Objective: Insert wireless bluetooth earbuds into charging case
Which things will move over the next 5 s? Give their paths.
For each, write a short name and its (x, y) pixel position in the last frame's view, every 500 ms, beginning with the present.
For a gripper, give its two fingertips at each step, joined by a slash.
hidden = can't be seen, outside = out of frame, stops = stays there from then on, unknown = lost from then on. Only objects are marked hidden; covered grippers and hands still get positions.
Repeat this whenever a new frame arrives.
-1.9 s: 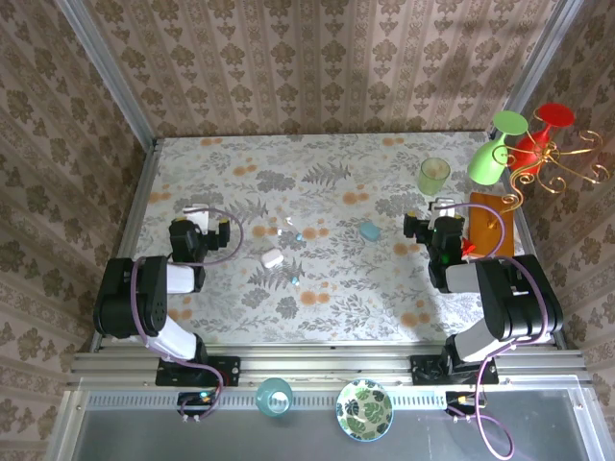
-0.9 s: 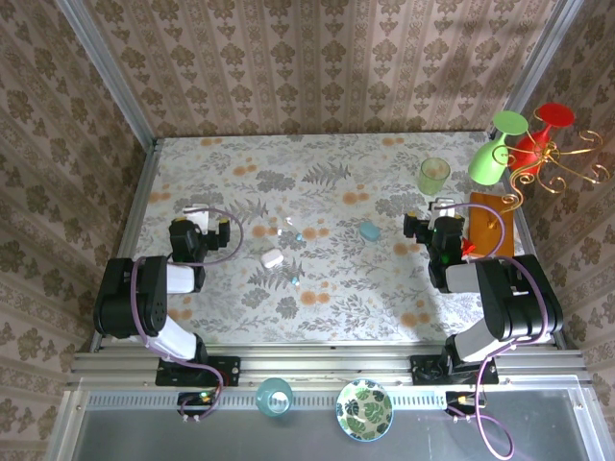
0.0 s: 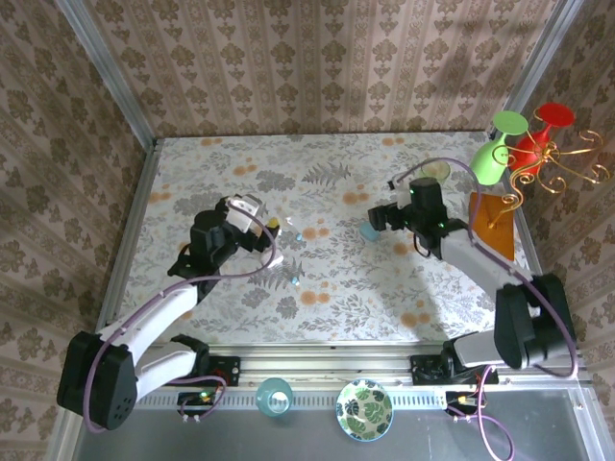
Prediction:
blue earbud charging case: (369, 230) hidden hidden hidden hidden hidden hidden (329, 232) (322, 242) stops
robot's left gripper: (243, 200)/(275, 218) (252, 205)/(282, 225) (253, 206)/(283, 225) (253, 207)/(283, 225) (253, 206)/(283, 225) (258, 206)/(287, 224) (292, 208)/(310, 237) (315, 224)/(321, 256) (325, 239)/(324, 264) (325, 244)/(324, 261) (326, 245)/(325, 257)
robot's right gripper: (373, 209)/(405, 199) (357, 235)/(382, 226) (356, 233)/(376, 228) (352, 243)/(368, 238) (355, 238)/(367, 235) (357, 236)/(366, 232) (341, 235)/(346, 227) (333, 244)/(334, 233) (328, 252)/(328, 241) stops

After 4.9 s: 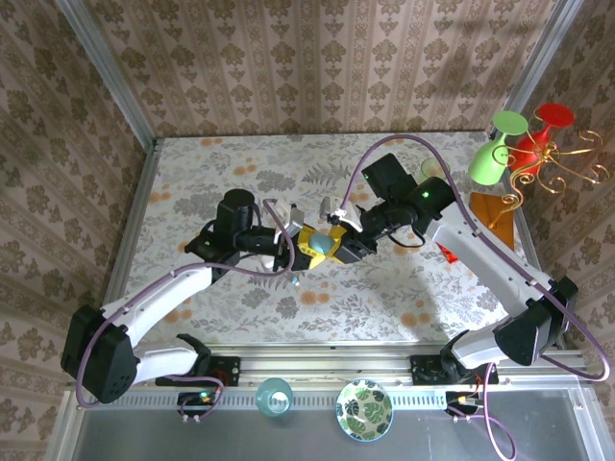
blue earbud charging case: (322, 243) (323, 241) (322, 238) (323, 242) (311, 229) (276, 216) (263, 209) (250, 202) (240, 196) stops
robot's left gripper: (326, 245)/(325, 257) (326, 243)/(326, 255) (325, 239)/(325, 251) (325, 245)/(324, 257) (312, 233)/(314, 244) (277, 219)/(283, 228) (263, 208)/(272, 216) (251, 202)/(261, 208) (241, 199)/(252, 204) stops
robot's right gripper: (327, 254)/(327, 243) (328, 254)/(328, 236) (331, 247)/(333, 230) (331, 235)/(336, 214) (332, 235)/(342, 201) (338, 208)/(362, 198) (314, 240)/(332, 238) (287, 264)/(303, 258) (288, 275)/(303, 266) (291, 280)/(304, 270) (299, 279)/(310, 270)

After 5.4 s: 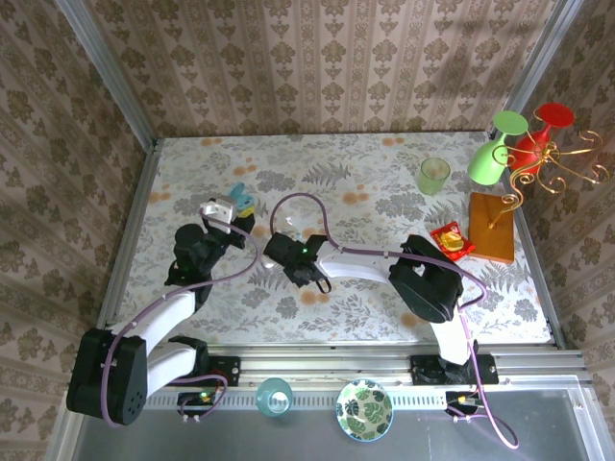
robot's right gripper: (299, 273)/(311, 263) (296, 276)/(308, 267) (300, 264)/(313, 256) (299, 273)/(310, 266) (301, 271)/(310, 267) (301, 271)/(309, 267) (299, 275)/(306, 272) (301, 277)/(306, 275) (310, 269)/(313, 268) (345, 240)/(350, 239) (351, 240)/(355, 238)

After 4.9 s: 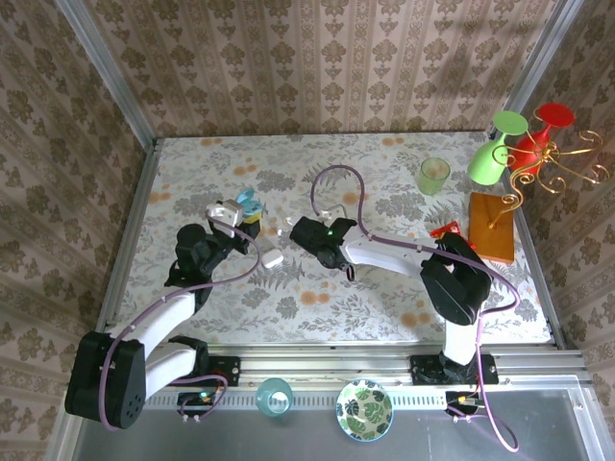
blue earbud charging case: (250, 203) (255, 205) (272, 211) (293, 226) (303, 235) (302, 235) (302, 233) (300, 231) (296, 227) (292, 223) (289, 220)
blue earbud: hidden hidden hidden hidden (306, 238) (305, 239) (305, 239) (304, 236) (301, 232) (298, 228) (295, 226)
robot's left gripper: (250, 207)/(260, 212) (253, 208)/(263, 213) (276, 217)/(283, 225) (296, 228)/(300, 238) (305, 239)/(307, 251) (305, 239)/(307, 251) (305, 237)/(307, 249) (306, 237)/(307, 248) (303, 230)/(305, 242) (295, 224)/(298, 236) (292, 221)/(296, 233)
robot's right gripper: (350, 240)/(354, 239) (349, 241)/(353, 239) (338, 235)/(342, 233) (316, 236)/(318, 233) (308, 235)/(311, 232) (308, 236)/(310, 233) (306, 238)/(310, 233) (305, 239)/(312, 230) (311, 239)/(328, 219) (334, 216)/(356, 212) (309, 232)/(323, 233)

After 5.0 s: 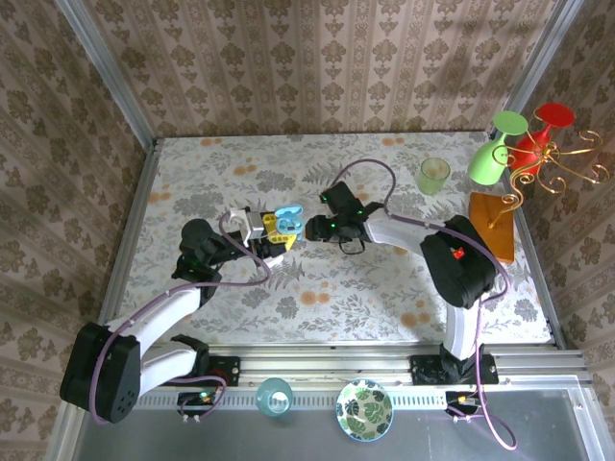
blue earbud charging case: (289, 220) (289, 221) (289, 222) (290, 223) (299, 230) (300, 229) (296, 228) (290, 226) stops
blue earbud: (295, 226) (295, 227) (295, 228) (296, 229) (305, 234) (306, 233) (302, 232) (297, 230) stops
robot's left gripper: (292, 221)/(296, 233) (292, 223)/(296, 235) (292, 224)/(296, 236) (293, 224)/(297, 236) (302, 231)/(305, 243) (302, 230)/(305, 242) (301, 229)/(304, 241) (292, 225)/(296, 239) stops
robot's right gripper: (308, 233)/(322, 233) (291, 230)/(301, 229) (297, 235)/(302, 234) (323, 245)/(328, 244) (356, 268)/(362, 268) (344, 271)/(355, 272) (346, 266)/(356, 264) (345, 266)/(353, 261) (343, 269)/(350, 264) (346, 271)/(352, 266) (347, 272)/(351, 268)

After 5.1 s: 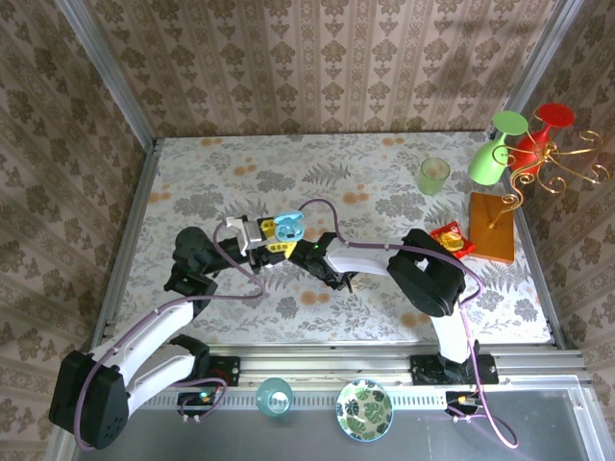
robot's left gripper: (291, 227)/(295, 241) (294, 224)/(298, 237) (294, 219)/(299, 230) (296, 217)/(301, 229) (295, 218)/(300, 230) (295, 218)/(300, 229) (295, 218)/(300, 230) (293, 217)/(298, 228) (297, 230)/(301, 243) (296, 229)/(301, 241) (296, 219)/(301, 230)
robot's right gripper: (347, 272)/(351, 268) (353, 252)/(359, 249) (316, 233)/(320, 231) (287, 224)/(290, 221) (283, 220)/(288, 217) (282, 221)/(287, 218) (283, 223)/(292, 218) (292, 222)/(308, 212) (302, 202)/(322, 198) (298, 220)/(319, 216) (293, 225)/(302, 228)

